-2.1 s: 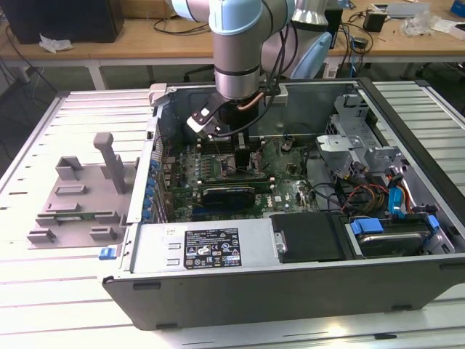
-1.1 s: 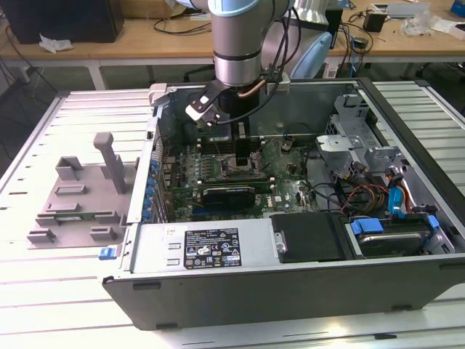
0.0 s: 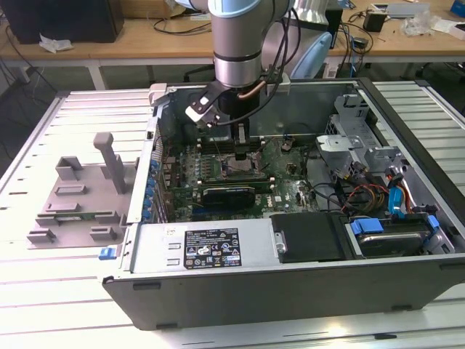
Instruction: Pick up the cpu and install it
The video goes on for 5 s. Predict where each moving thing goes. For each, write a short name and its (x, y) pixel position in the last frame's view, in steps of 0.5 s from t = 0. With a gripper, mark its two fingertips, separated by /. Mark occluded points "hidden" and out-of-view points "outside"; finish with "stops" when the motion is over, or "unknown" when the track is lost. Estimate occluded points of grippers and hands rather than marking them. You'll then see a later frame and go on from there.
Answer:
gripper: (240, 159)/(240, 159) (240, 159)/(240, 159) (241, 154)/(241, 154) (241, 147)/(241, 146) (241, 146)/(241, 146) (241, 146)/(241, 146) (241, 146)/(241, 146) (241, 146)/(241, 146) (241, 146)/(241, 146) (242, 146)/(242, 146) (249, 146)/(249, 146)

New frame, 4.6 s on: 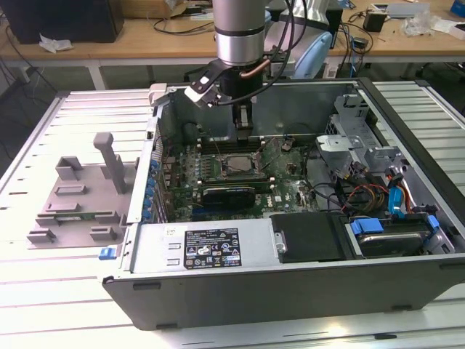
gripper: (243, 146)/(243, 146) (251, 146)/(251, 146) (260, 146)/(260, 146) (261, 141)/(261, 141) (261, 140)/(261, 139) (265, 140)/(265, 139) (277, 139)/(277, 139) (287, 139)/(287, 139) (290, 139)/(290, 139) (289, 144)/(289, 144) (288, 147)/(288, 147)

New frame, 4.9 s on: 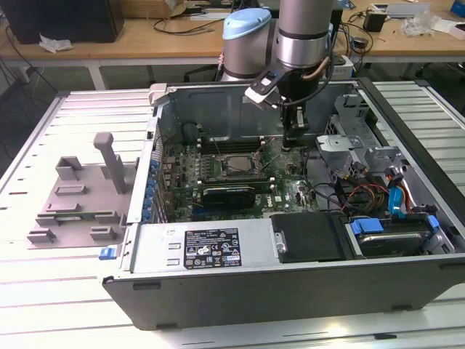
metal CPU socket retention bracket: (269, 153) (268, 152) (267, 152) (265, 153) (257, 156) (249, 159) (240, 163) stops
gripper: (288, 147)/(288, 147) (288, 148)/(288, 148) (285, 148)/(285, 148) (279, 148)/(279, 147) (273, 147)/(273, 147) (266, 147)/(266, 147) (260, 147)/(260, 147) (260, 147)/(260, 147) (257, 148)/(256, 148) (255, 149)/(255, 149) (249, 150)/(248, 150)

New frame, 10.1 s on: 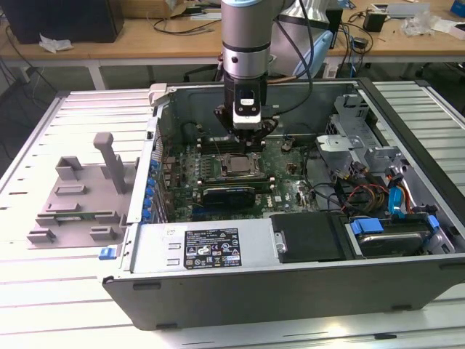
gripper: (245, 152)/(244, 152) (245, 152)/(244, 152) (245, 152)/(245, 152) (245, 152)/(245, 152) (245, 152)/(244, 152) (244, 155)/(244, 155) (244, 156)/(244, 156) (244, 157)/(244, 157) (242, 157)/(241, 157) (238, 159)/(238, 160) (232, 162)/(232, 162)

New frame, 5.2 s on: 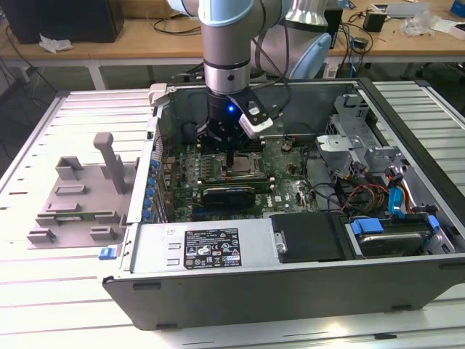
gripper: (229, 163)/(229, 163) (227, 165)/(227, 165) (225, 166)/(225, 166) (225, 166)/(225, 166) (225, 164)/(225, 164) (225, 160)/(225, 160) (225, 155)/(225, 155) (225, 153)/(225, 153) (228, 153)/(228, 153) (242, 153)/(241, 153) (243, 153)/(242, 153)

